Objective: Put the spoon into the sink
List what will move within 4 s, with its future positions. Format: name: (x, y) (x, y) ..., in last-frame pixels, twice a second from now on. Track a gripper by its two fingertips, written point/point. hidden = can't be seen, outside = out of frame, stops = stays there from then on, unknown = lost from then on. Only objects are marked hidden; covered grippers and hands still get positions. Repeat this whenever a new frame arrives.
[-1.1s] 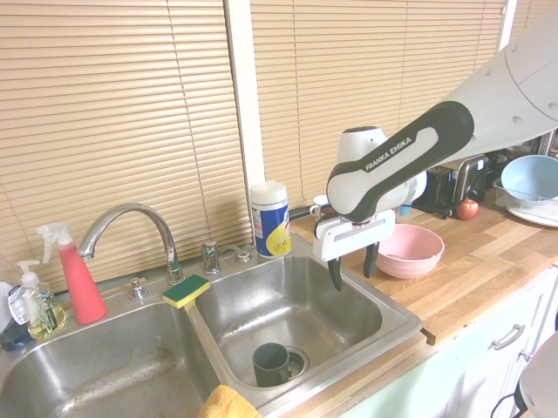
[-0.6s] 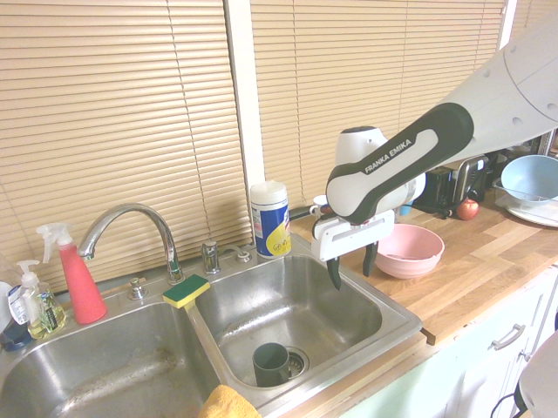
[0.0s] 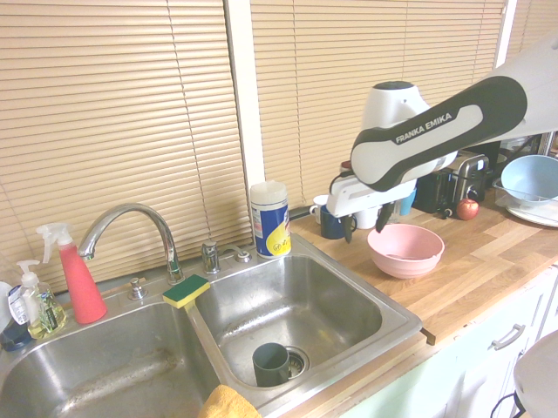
metal spoon: (410, 259) (410, 259) (410, 259) (410, 259) (411, 259) (412, 259) (410, 252) (397, 239) (376, 219)
robot gripper: (349, 243)/(378, 232) (381, 241)/(412, 235) (399, 255)/(429, 250) (401, 263)/(430, 260) (407, 263)/(427, 260) (412, 263)/(422, 261) (414, 256)/(418, 256) (402, 237)/(405, 237) (379, 218)/(383, 217)

